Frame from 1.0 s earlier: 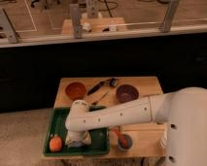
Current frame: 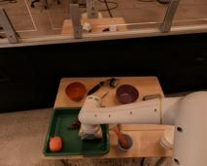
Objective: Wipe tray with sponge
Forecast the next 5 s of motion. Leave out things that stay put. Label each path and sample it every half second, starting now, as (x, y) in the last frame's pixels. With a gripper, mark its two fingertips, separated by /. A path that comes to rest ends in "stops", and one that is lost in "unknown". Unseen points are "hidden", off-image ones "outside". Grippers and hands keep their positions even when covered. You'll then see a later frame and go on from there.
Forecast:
blue sponge: (91, 136) (84, 133) (81, 140) (90, 140) (88, 137) (79, 140) (81, 146) (90, 142) (83, 135) (76, 145) (85, 152)
green tray: (77, 131) (77, 131) (77, 131) (77, 131) (77, 131) (77, 131) (77, 131) (77, 131) (77, 131) (77, 131) (79, 136)
orange-red apple: (56, 144) (56, 144) (56, 144) (56, 144) (56, 144) (56, 144) (56, 144) (56, 144) (56, 144) (56, 144) (57, 153)
robot's right gripper: (89, 137)/(88, 137) (83, 133)/(82, 133) (80, 140)/(79, 140) (90, 141)/(89, 141) (87, 137)/(86, 137) (77, 141)/(76, 141) (79, 148)/(77, 148) (90, 143)/(88, 143) (83, 136)/(81, 136) (74, 144)/(73, 144) (83, 152)/(81, 152)

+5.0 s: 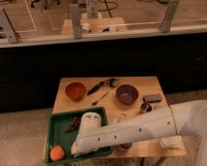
blue sponge: (85, 152) (88, 140) (84, 135) (88, 141) (92, 141) (88, 137) (80, 138) (80, 144) (90, 142) (88, 135) (88, 139)
robot's right gripper: (83, 152)/(81, 152) (86, 140)/(84, 140) (81, 135)/(80, 135) (80, 144)/(79, 145) (93, 140)/(92, 141) (88, 137)/(86, 137) (77, 137)/(76, 137) (79, 144)/(78, 145) (89, 143)/(88, 143) (88, 135)/(86, 135) (81, 135)/(79, 135)

